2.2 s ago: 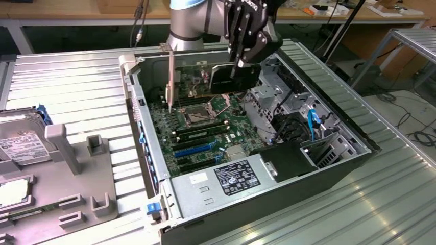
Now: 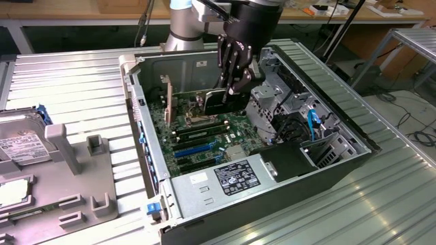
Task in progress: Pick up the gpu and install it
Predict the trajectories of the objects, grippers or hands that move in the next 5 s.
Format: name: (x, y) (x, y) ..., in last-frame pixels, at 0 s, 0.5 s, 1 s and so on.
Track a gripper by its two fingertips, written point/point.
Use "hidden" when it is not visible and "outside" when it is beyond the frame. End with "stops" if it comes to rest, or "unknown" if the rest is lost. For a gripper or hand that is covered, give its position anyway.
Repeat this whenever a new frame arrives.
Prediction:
graphics card with black cooler: (206, 105) (206, 108) (205, 115) (203, 126) (198, 135) (195, 139) (193, 141) stops
gripper: (224, 93)/(227, 99) (223, 96)/(227, 102) (221, 104)/(224, 109) (217, 118)/(220, 124) (211, 130)/(214, 135) (208, 130)/(211, 136) (206, 133)/(208, 139) (205, 133)/(207, 139) (203, 134)/(206, 140) (202, 134)/(205, 139) (199, 133)/(202, 139)

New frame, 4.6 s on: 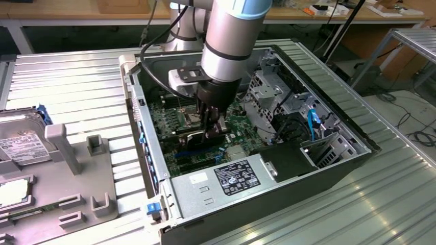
gripper: (202, 134)/(205, 139) (199, 134)/(202, 139) (199, 134)/(202, 140) (199, 135)/(201, 141) (199, 128)/(203, 139) (201, 127)/(202, 130) (202, 128)/(202, 128) (202, 127)/(202, 128) (194, 128)/(194, 128) (177, 129)/(177, 129) (156, 132)/(156, 132)

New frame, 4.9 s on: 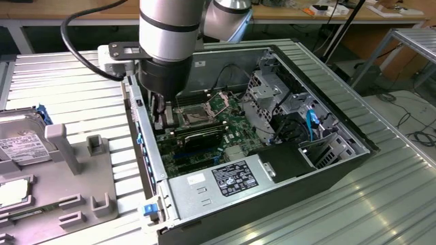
gripper: (158, 132)/(158, 132) (156, 132)/(156, 132) (156, 132)/(156, 132) (167, 131)/(167, 131) (186, 132)/(186, 132) (190, 135)/(190, 135) (190, 136)/(191, 136) (190, 136)/(190, 136) (190, 129)/(190, 129) (176, 133)/(176, 133) (161, 128)/(162, 128)

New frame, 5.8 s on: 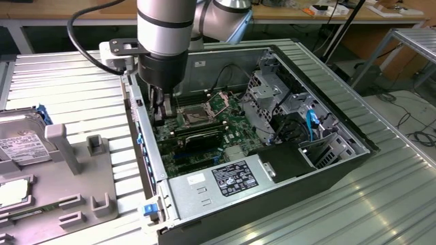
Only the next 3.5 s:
gripper: (157, 123)/(157, 124) (156, 126)/(156, 126) (157, 128)/(157, 128) (159, 124)/(159, 124) (160, 132)/(160, 132) (157, 133)/(157, 134) (156, 136)/(156, 136) (177, 130)/(178, 131)

